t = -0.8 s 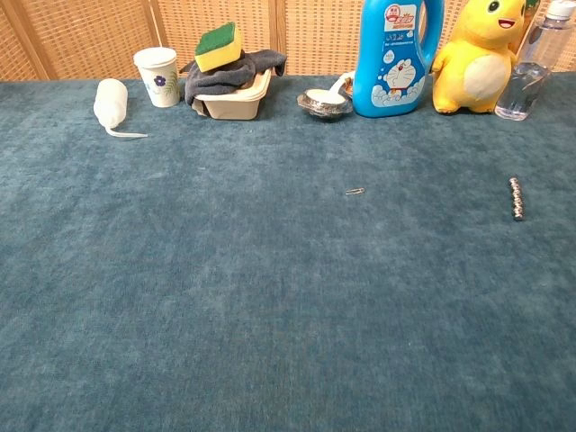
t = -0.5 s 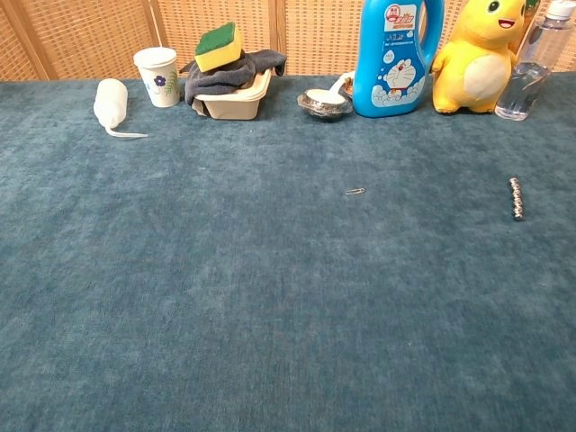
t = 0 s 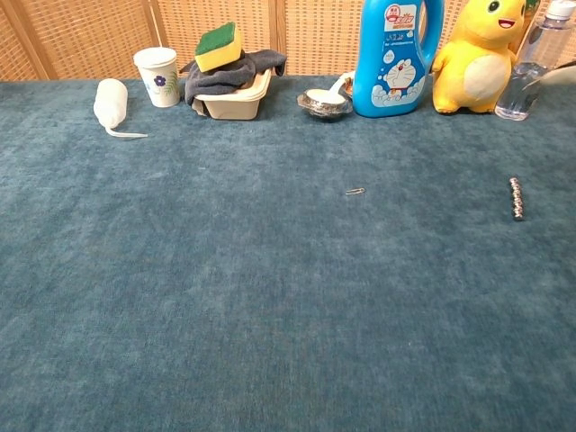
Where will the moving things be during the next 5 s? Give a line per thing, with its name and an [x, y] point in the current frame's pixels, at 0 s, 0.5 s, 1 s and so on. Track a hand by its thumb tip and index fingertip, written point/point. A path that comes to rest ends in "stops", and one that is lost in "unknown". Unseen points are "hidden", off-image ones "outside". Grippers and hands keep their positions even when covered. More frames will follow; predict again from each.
chain of silver magnetic balls: [517, 199] [517, 199] [517, 199] [515, 199] [502, 195] [494, 193] stops
five-fingered robot hand: [574, 171]/[525, 87] [543, 207]/[496, 118] [536, 212]/[490, 128] [519, 217]/[474, 134] [490, 210]/[454, 127] [471, 203]/[441, 122] [475, 204]/[443, 134] [484, 215]/[454, 166] [479, 216]/[463, 183] [473, 208]/[465, 184] [471, 203]/[465, 186]

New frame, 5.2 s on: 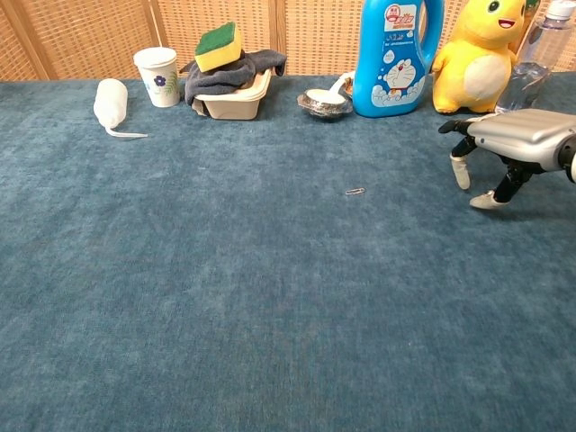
chain of silver magnetic balls: [495, 193] [497, 193] [497, 193] [497, 193] [497, 192] [496, 192] [496, 192] [495, 191] [484, 188] [461, 188] [418, 182]
five-fingered robot hand: [471, 203]/[465, 187] [473, 208]/[470, 195] [475, 202]/[473, 191] [476, 202]/[473, 192] [474, 204]/[470, 193] [472, 202]/[470, 193] [471, 203]/[470, 194] [469, 203]/[468, 195] [464, 190]/[463, 183] [449, 182]/[448, 174] [426, 165]/[425, 158]

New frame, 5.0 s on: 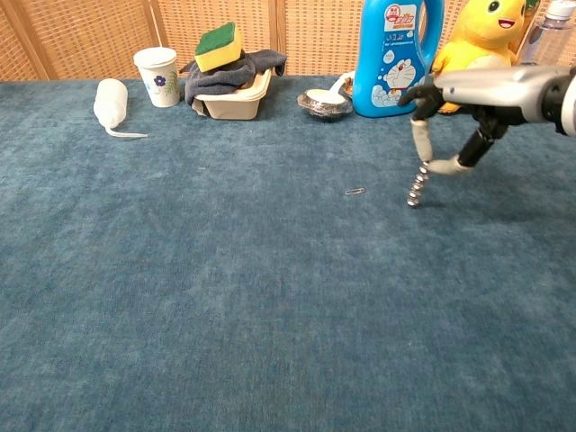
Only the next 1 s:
chain of silver magnetic balls: [419, 184] [396, 159] [359, 149]
five-fingered robot hand: [428, 167]/[427, 160] [405, 139]/[404, 132] [362, 125]/[362, 120]

